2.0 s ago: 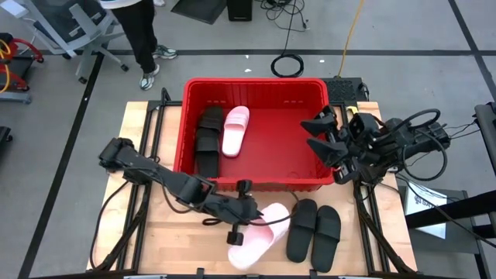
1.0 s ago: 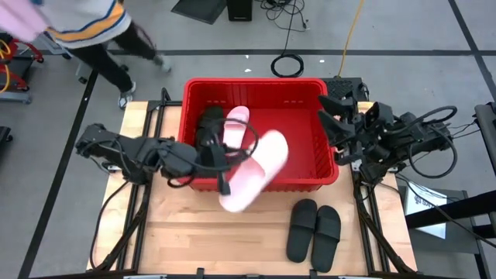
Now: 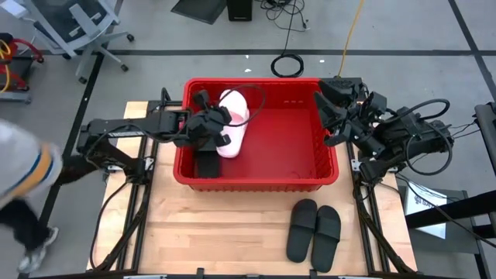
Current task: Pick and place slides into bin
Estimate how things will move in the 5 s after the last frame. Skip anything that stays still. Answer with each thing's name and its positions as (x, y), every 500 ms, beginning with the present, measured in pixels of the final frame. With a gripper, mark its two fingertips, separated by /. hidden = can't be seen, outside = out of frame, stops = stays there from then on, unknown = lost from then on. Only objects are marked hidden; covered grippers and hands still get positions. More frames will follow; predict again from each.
pink slide: (233, 123) (236, 138) (234, 146) stops
robot's left gripper: (226, 108)/(226, 108) (231, 125)/(231, 125) (227, 134)/(227, 134) (227, 138)/(227, 138) (230, 145)/(230, 145) (228, 137)/(228, 137) (233, 141)/(233, 141) (233, 142)/(234, 146) (233, 140)/(236, 148) (232, 141)/(235, 149) (233, 136)/(236, 144)
robot's right gripper: (316, 92)/(319, 82) (314, 93)/(318, 83) (312, 93)/(316, 83) (310, 87)/(315, 78) (311, 76)/(316, 69) (312, 69)/(318, 63) (311, 71)/(316, 64) (310, 72)/(315, 65) (309, 73)/(315, 66) (308, 74)/(313, 67) (304, 75)/(309, 69)

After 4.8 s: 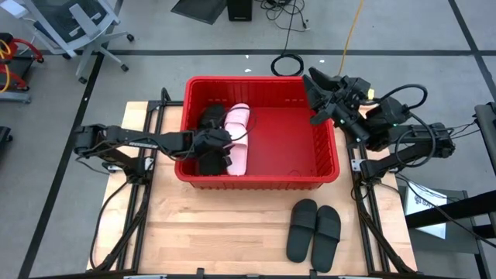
robot's left gripper: (232, 137)/(235, 145) (236, 137)/(238, 146) (247, 139)/(248, 150) (250, 174)/(248, 185) (262, 200)/(261, 212) (287, 216)/(285, 228) (287, 221)/(286, 232) (292, 219)/(291, 229) (298, 233)/(296, 243) (299, 223)/(297, 234) (297, 224)/(295, 234)
robot's right gripper: (305, 75)/(310, 69) (302, 80)/(305, 73) (303, 86)/(302, 77) (306, 111)/(298, 100) (313, 137)/(301, 124) (316, 155)/(302, 142) (316, 166)/(302, 152) (310, 164)/(298, 151) (304, 166)/(293, 153) stops

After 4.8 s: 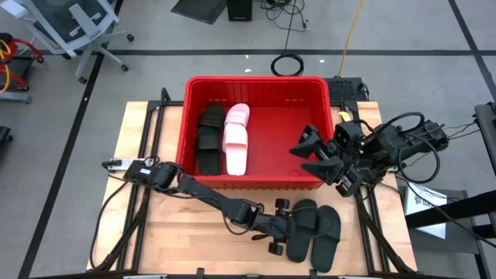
black slide: (301, 230) (301, 230) (301, 230) (301, 229) (300, 225) (300, 221) (302, 220) (303, 222) (304, 227) stops
robot's left gripper: (297, 224)/(296, 234) (296, 221)/(295, 231) (297, 219)/(296, 229) (296, 216)/(295, 226) (294, 209)/(295, 218) (295, 204)/(297, 213) (300, 205)/(302, 212) (300, 212)/(300, 212) (301, 221)/(301, 223) (290, 206)/(289, 212) (262, 178)/(262, 185)
robot's right gripper: (303, 164)/(292, 151) (302, 165)/(291, 152) (302, 165)/(291, 152) (301, 165)/(290, 153) (301, 165)/(290, 152) (301, 165)/(290, 152) (301, 165)/(290, 152) (301, 165)/(290, 152) (306, 162)/(294, 149) (333, 158)/(316, 144) (356, 166)/(338, 148)

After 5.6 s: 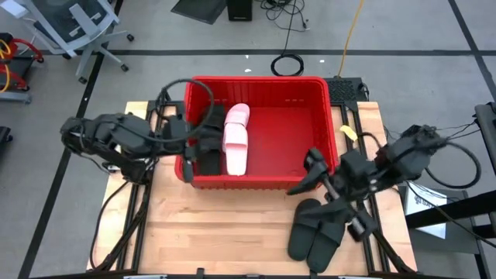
black slide: (305, 229) (305, 229) (305, 229) (305, 229) (305, 229) (299, 235) (282, 246) (265, 251) (269, 204) (266, 137) (260, 68)
robot's left gripper: (223, 135)/(224, 142) (215, 135)/(216, 142) (215, 135)/(216, 142) (214, 133)/(215, 140) (214, 133)/(215, 140) (214, 133)/(215, 139) (213, 134)/(214, 141) (208, 135)/(209, 142) (188, 120)/(189, 126) (183, 118)/(184, 124) (182, 115)/(183, 121)
robot's right gripper: (302, 216)/(290, 196) (296, 258)/(297, 244) (303, 238)/(306, 226) (311, 224)/(317, 215) (314, 216)/(316, 212) (308, 218)/(309, 218) (286, 232)/(286, 232) (253, 236)/(253, 236) (260, 183)/(260, 183) (266, 96)/(266, 96) (263, 47)/(263, 47)

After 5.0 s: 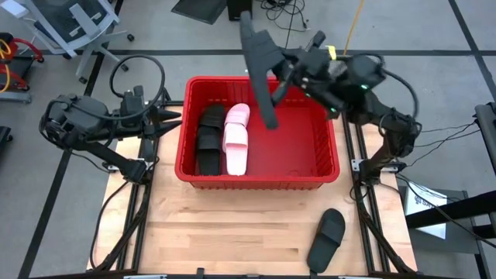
black slide: (260, 68) (268, 73) (265, 97) (267, 116) (266, 122) (265, 125) (264, 125) stops
robot's left gripper: (182, 115)/(183, 121) (189, 115)/(191, 121) (199, 114)/(201, 120) (201, 100)/(204, 106) (201, 99)/(204, 105) (202, 101)/(205, 106) stops
robot's right gripper: (263, 47)/(263, 47) (277, 53)/(277, 52) (272, 79)/(272, 79) (272, 102)/(272, 102) (274, 109)/(274, 109) (268, 111)/(268, 111) (268, 110)/(268, 110) (264, 110)/(265, 110) (265, 113)/(267, 111) (265, 116)/(267, 113) (262, 119)/(268, 111)

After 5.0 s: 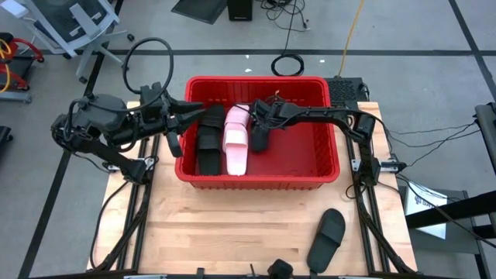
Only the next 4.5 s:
robot's left gripper: (203, 104)/(206, 110) (203, 106)/(206, 112) (203, 108)/(206, 114) (204, 110)/(206, 116) (204, 111)/(206, 117) (204, 114)/(206, 120) (203, 117)/(205, 124) (204, 120)/(205, 127) (204, 121)/(205, 128) (204, 127)/(204, 134)
robot's right gripper: (262, 119)/(268, 111) (260, 124)/(266, 116) (265, 119)/(271, 112) (260, 125)/(266, 118) (255, 127)/(261, 121) (253, 122)/(260, 117) (242, 102)/(248, 99) (255, 79)/(252, 75) (293, 156)/(277, 144) (308, 252)/(288, 240)

